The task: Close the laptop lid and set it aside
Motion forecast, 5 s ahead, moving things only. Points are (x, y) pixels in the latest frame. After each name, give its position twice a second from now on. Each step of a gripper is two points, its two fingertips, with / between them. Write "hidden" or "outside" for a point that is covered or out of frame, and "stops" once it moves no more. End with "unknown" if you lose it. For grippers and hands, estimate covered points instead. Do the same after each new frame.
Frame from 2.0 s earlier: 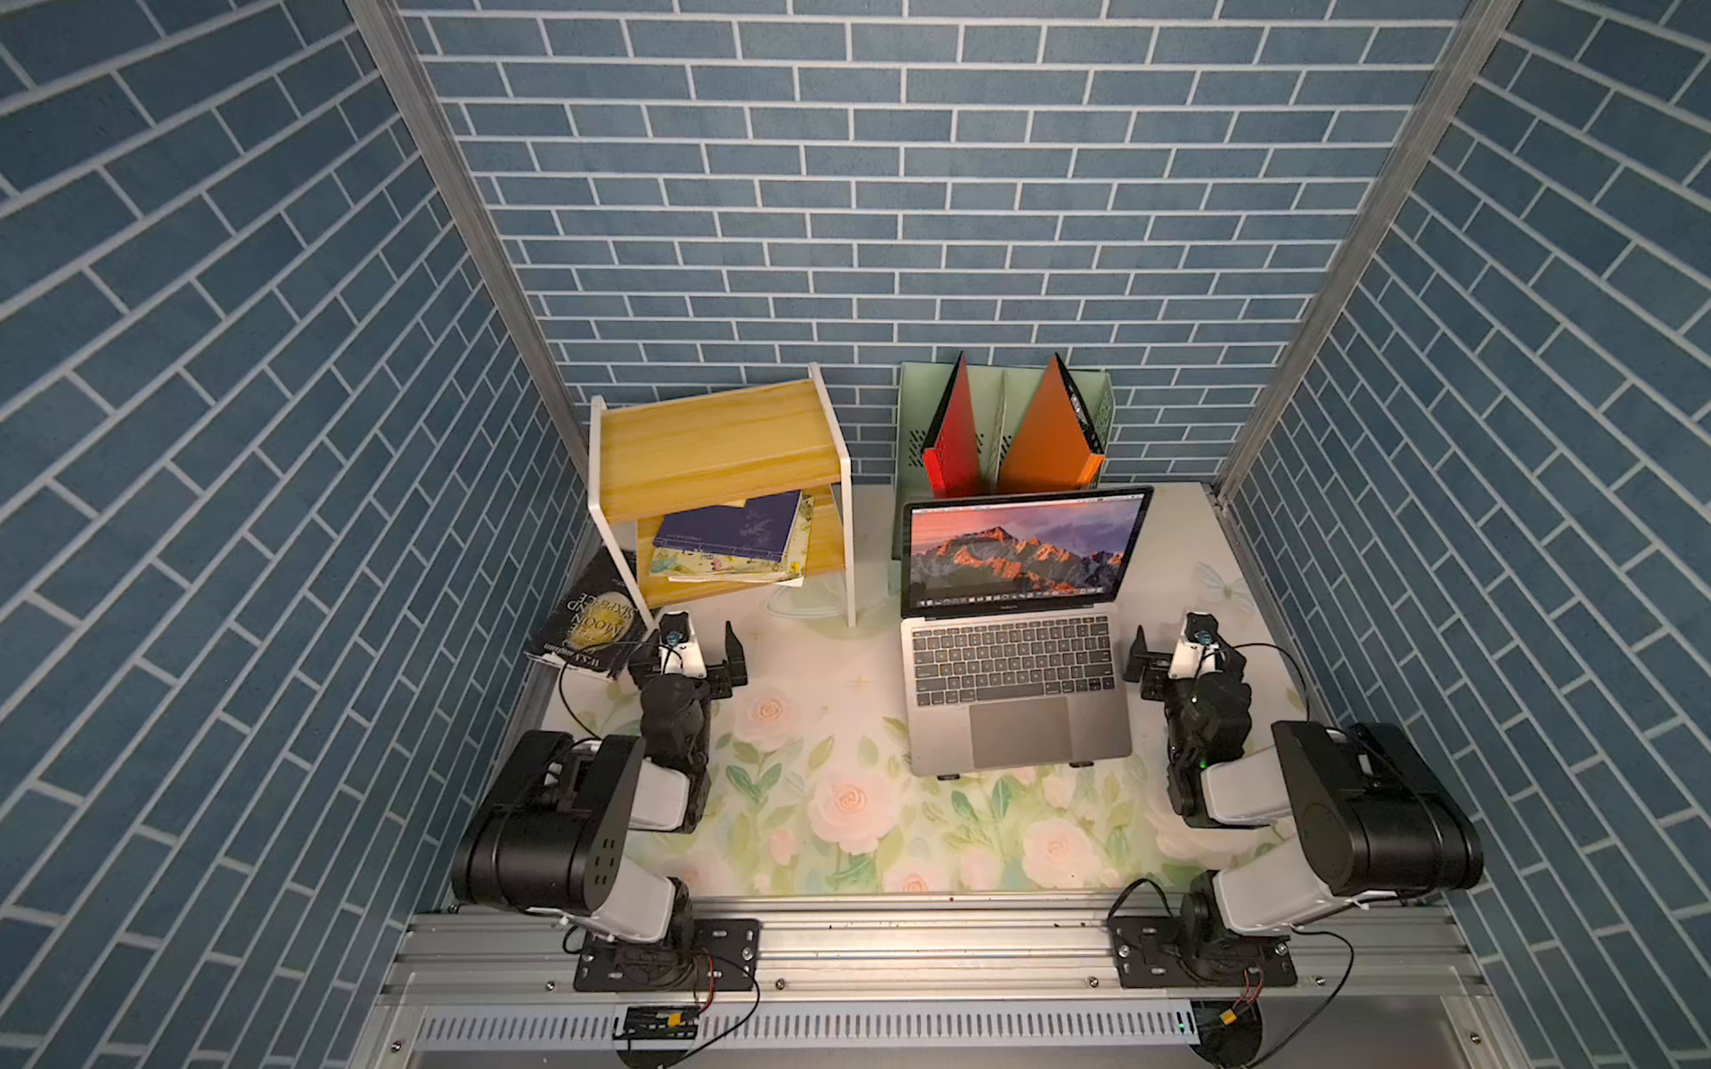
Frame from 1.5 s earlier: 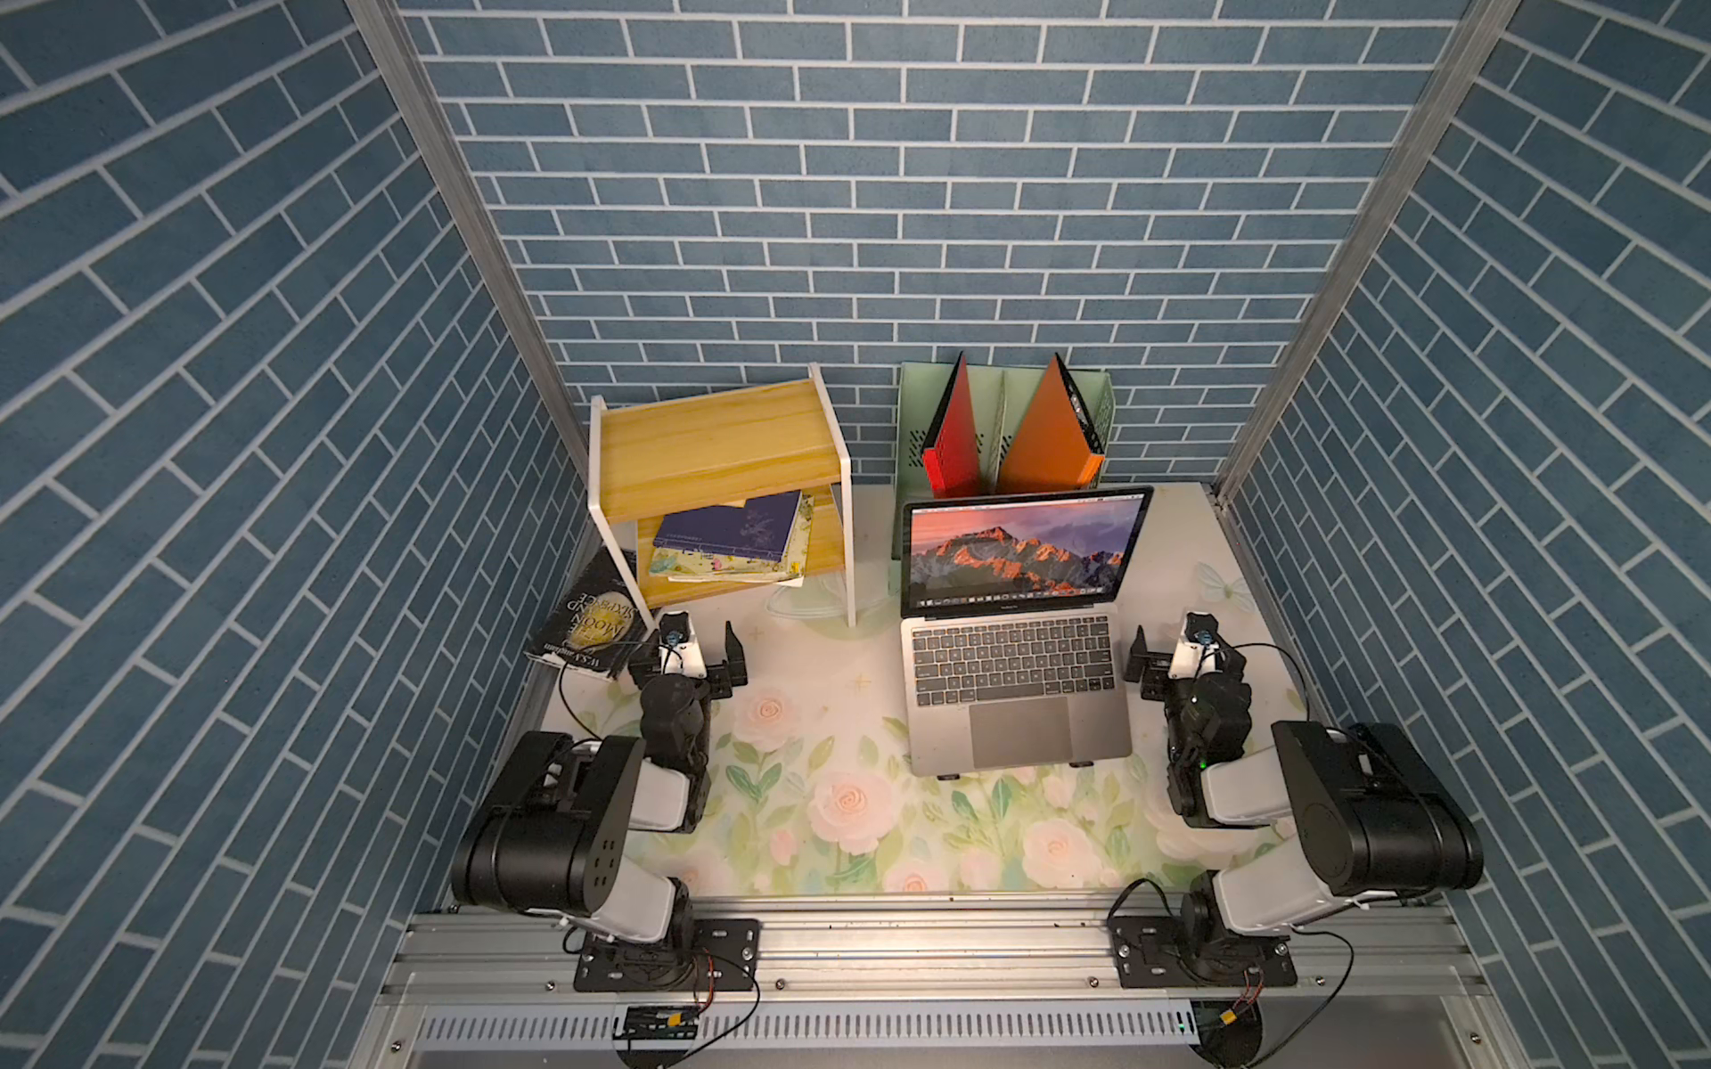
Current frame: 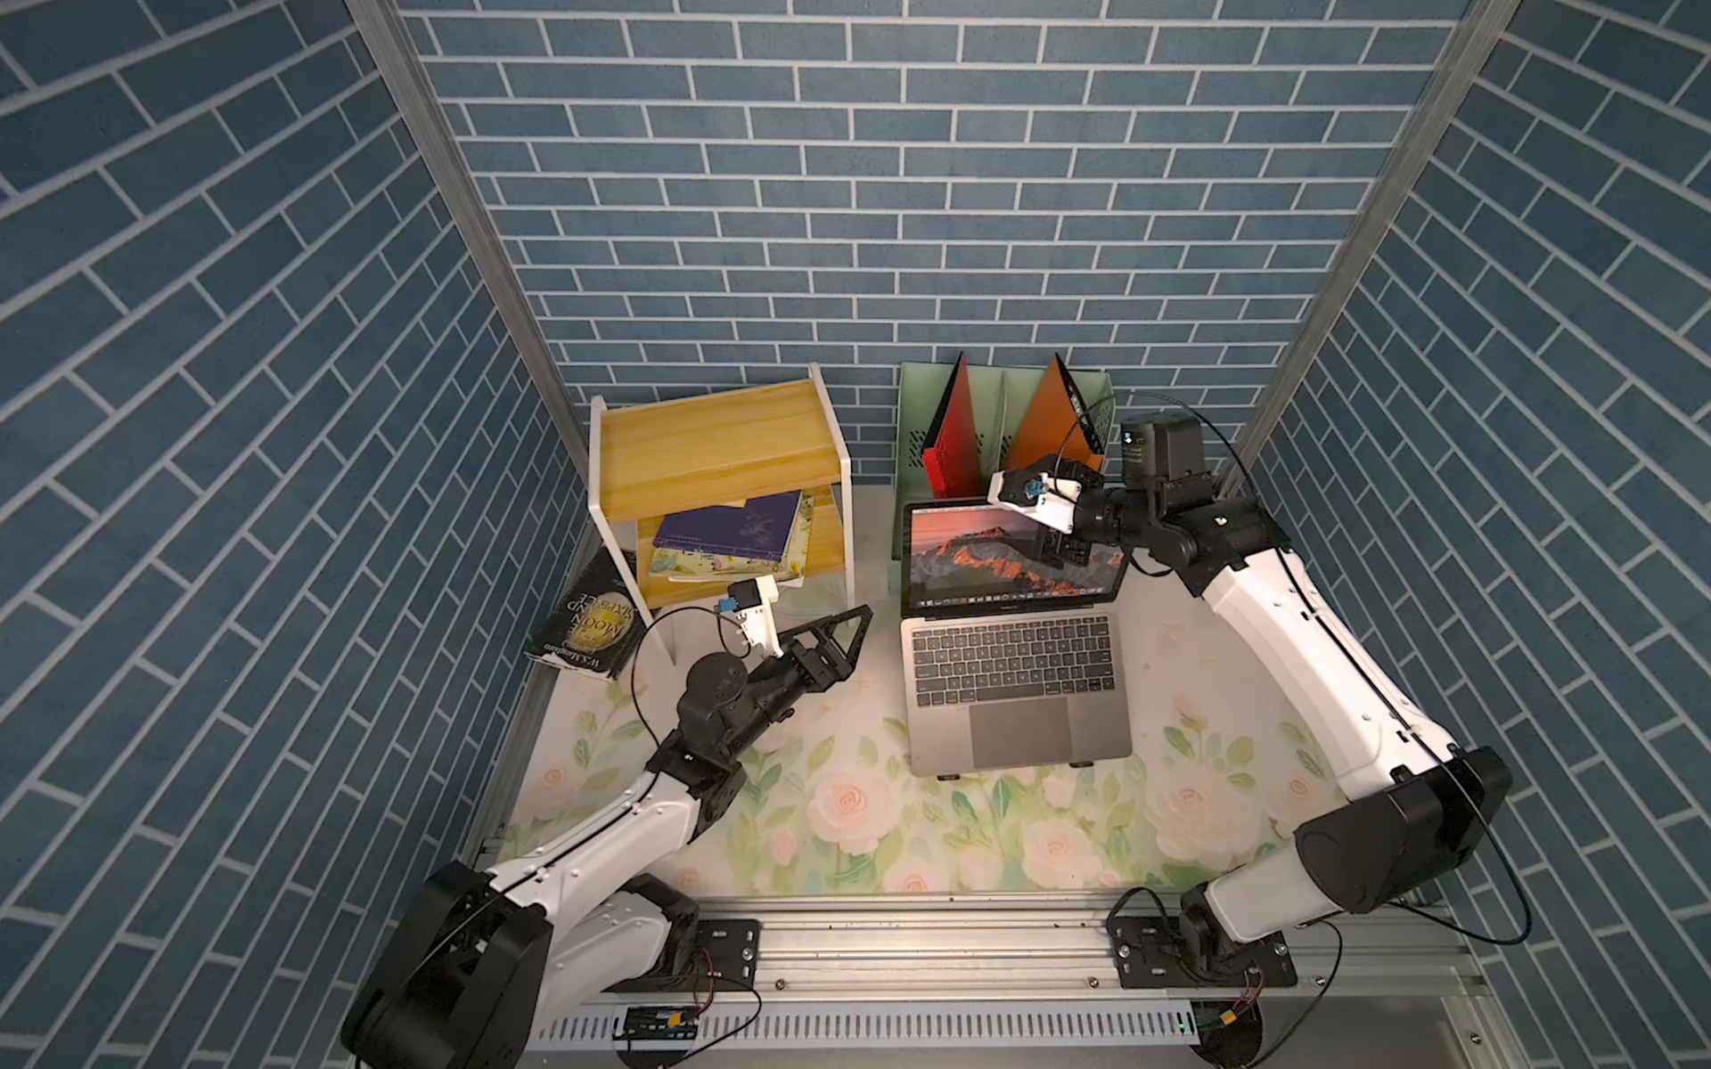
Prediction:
grey laptop: (1019, 631) (1019, 633) (1019, 665) (1024, 684) stops
robot's left gripper: (835, 618)/(868, 610) (838, 591)/(873, 585) (837, 532)/(871, 525) (921, 530)/(956, 522) (940, 535)/(982, 530) (932, 531)/(974, 526) (931, 535)/(975, 533) (931, 548)/(975, 546) (931, 579)/(974, 578) (899, 611)/(944, 608) (852, 629)/(902, 622)
robot's right gripper: (998, 539)/(1009, 481) (1002, 534)/(1010, 493) (1019, 597)/(1024, 559) (1036, 720)/(1043, 661) (1031, 612)/(1059, 586) (1021, 574)/(1022, 574) (1023, 605)/(1024, 605) (1032, 658)/(1033, 658) (1036, 729)/(1036, 729) stops

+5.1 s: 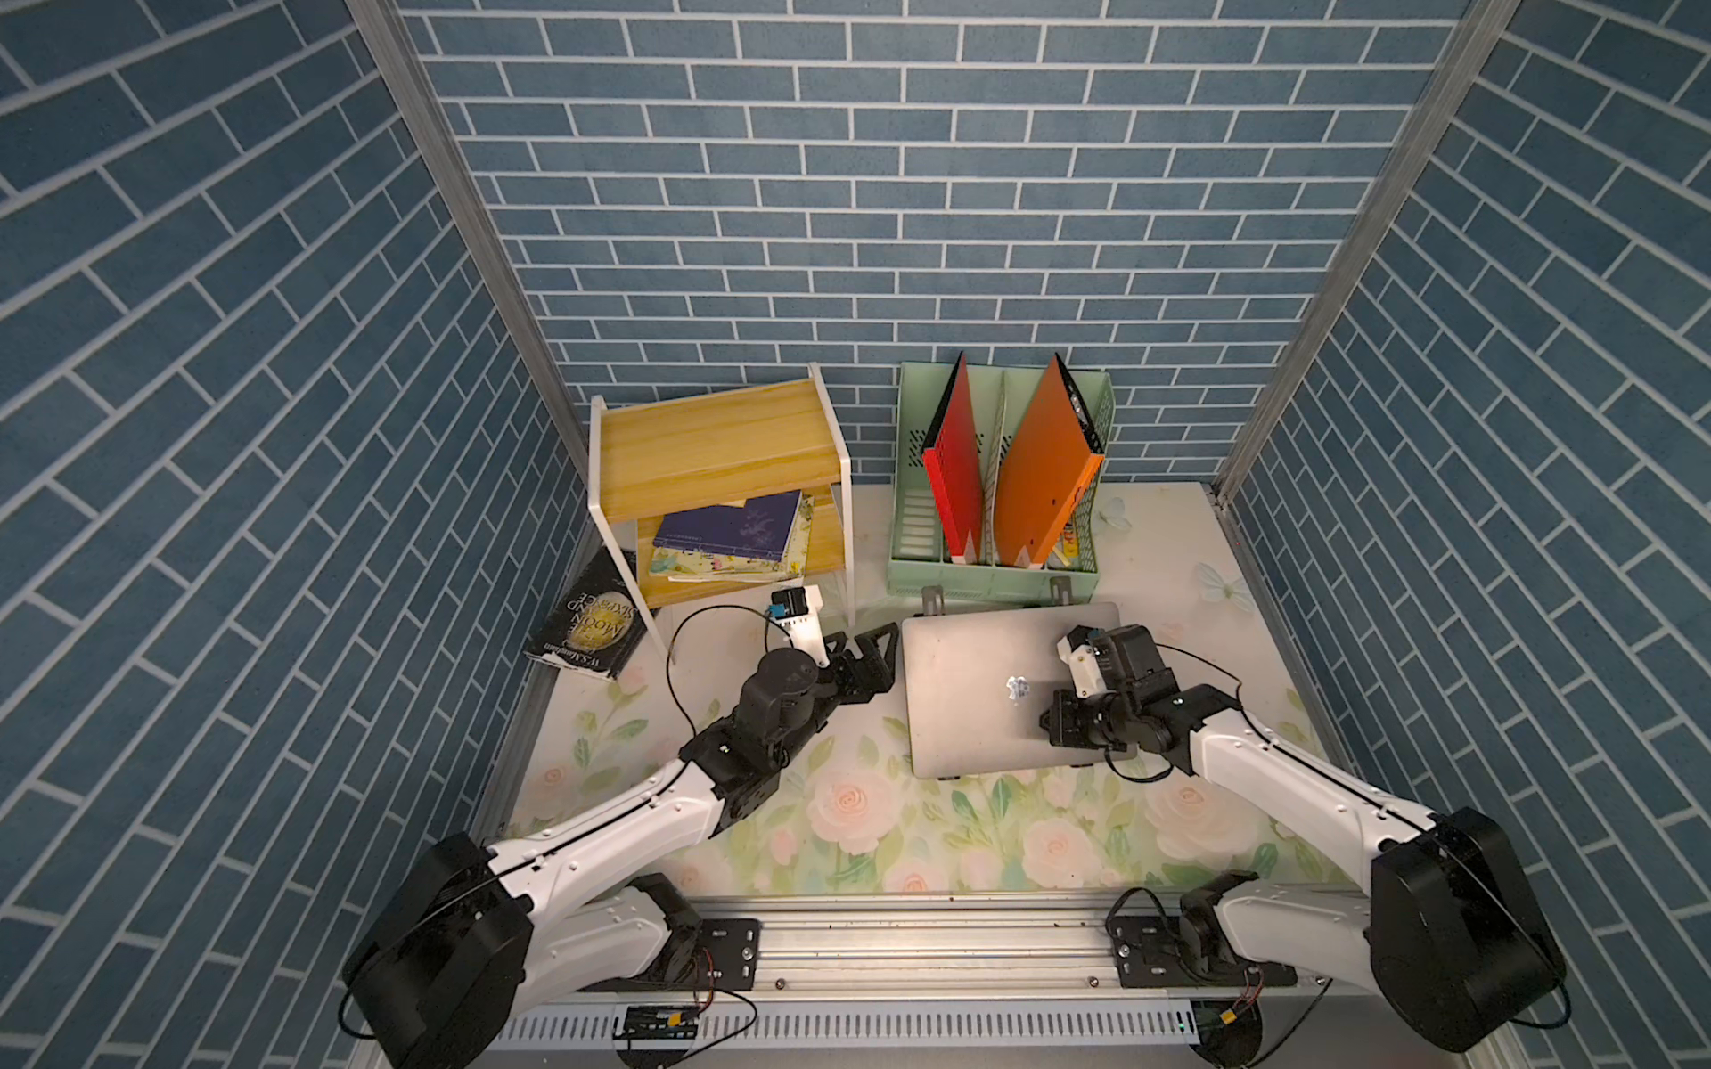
grey laptop: (1019, 690) (1019, 690) (1019, 690) (1018, 690) (1016, 693) (1017, 698) (1014, 698) (1008, 676) (1008, 629) (974, 583) (955, 563)
robot's left gripper: (846, 635)/(896, 628) (835, 700)/(881, 697) (883, 716)/(918, 714) (911, 715)/(937, 713) (915, 711)/(933, 710) (941, 700)/(951, 702) (944, 700)/(950, 701) (931, 663)/(935, 662) (911, 617)/(913, 616) (850, 573)/(850, 568) (836, 558)/(835, 553)
robot's right gripper: (1042, 722)/(1045, 722) (1074, 667)/(1117, 674) (1109, 667)/(1145, 690) (1093, 673)/(1117, 690) (1090, 676)/(1111, 690) (1087, 681)/(1105, 695) (1093, 661)/(1117, 676) (1164, 580)/(1208, 596) (1249, 487)/(1276, 514) (1174, 490)/(1179, 510) (1086, 545)/(1084, 560)

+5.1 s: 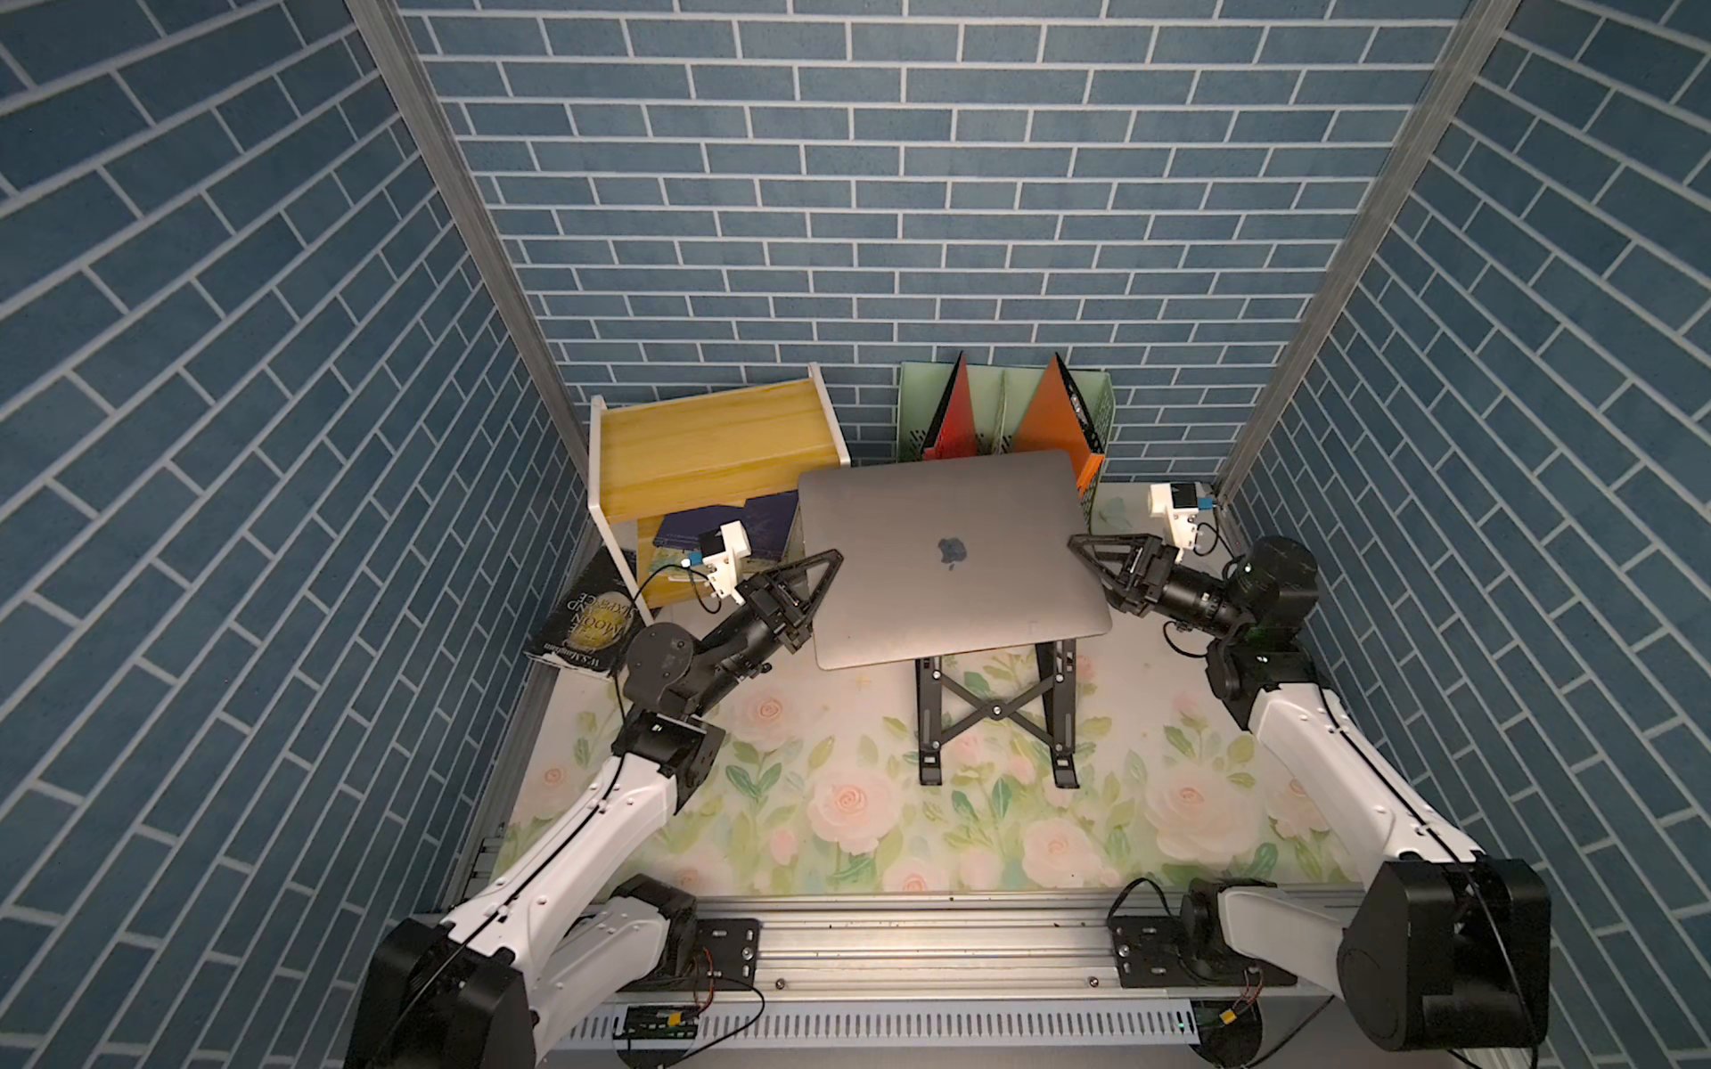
grey laptop: (952, 559) (943, 560) (931, 554) (909, 520) (887, 486) (838, 441) (773, 415) (752, 426) (743, 427) (739, 445) (735, 449)
robot's left gripper: (839, 559)/(837, 554) (826, 559)/(824, 554) (796, 552)/(794, 535) (604, 536)/(631, 512) (486, 492)/(491, 476) (549, 533)/(575, 513) (567, 604)/(600, 580) (583, 661)/(621, 638) (590, 689)/(639, 673) (619, 687)/(674, 674) (604, 681)/(660, 667)
robot's right gripper: (1073, 541)/(1071, 556) (1041, 549)/(1037, 554) (1027, 551)/(1025, 555) (1034, 536)/(1031, 539) (1011, 502)/(1007, 506) (926, 465)/(925, 470) (802, 433)/(804, 441) (801, 452)/(803, 459) (754, 464)/(756, 471) (744, 459)/(749, 488) (744, 484)/(757, 522)

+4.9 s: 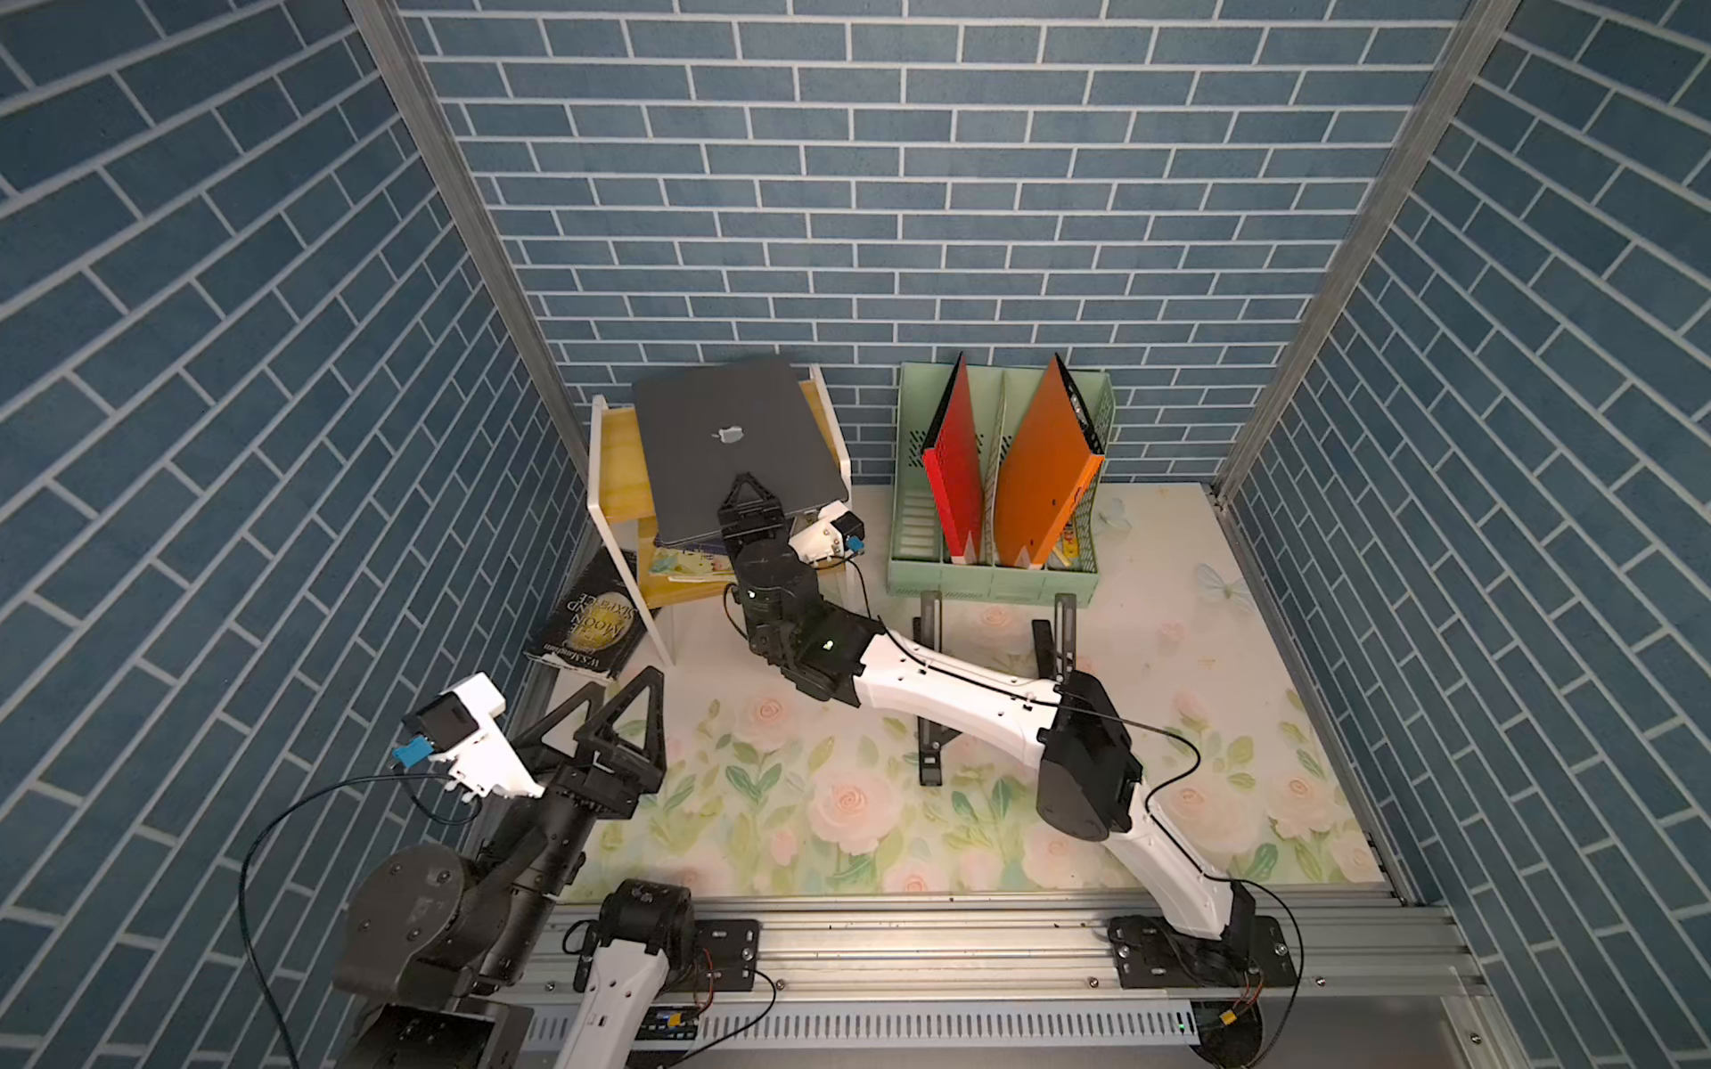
robot's left gripper: (603, 682)/(660, 668) (602, 677)/(662, 664) (600, 676)/(663, 664) (600, 677)/(663, 665) (604, 693)/(664, 682) (680, 720)/(731, 698) (691, 689)/(750, 663) (703, 667)/(773, 665) (667, 665)/(737, 663) (660, 629)/(728, 623) (662, 627)/(730, 623)
robot's right gripper: (739, 473)/(751, 512) (740, 484)/(748, 508) (720, 500)/(723, 510) (702, 504)/(709, 535) (815, 597)/(837, 621) (978, 640)/(1051, 621) (1170, 647)/(1247, 671) (1161, 641)/(1230, 660) (1134, 634)/(1201, 640) (1133, 630)/(1202, 634) (1138, 655)/(1208, 658)

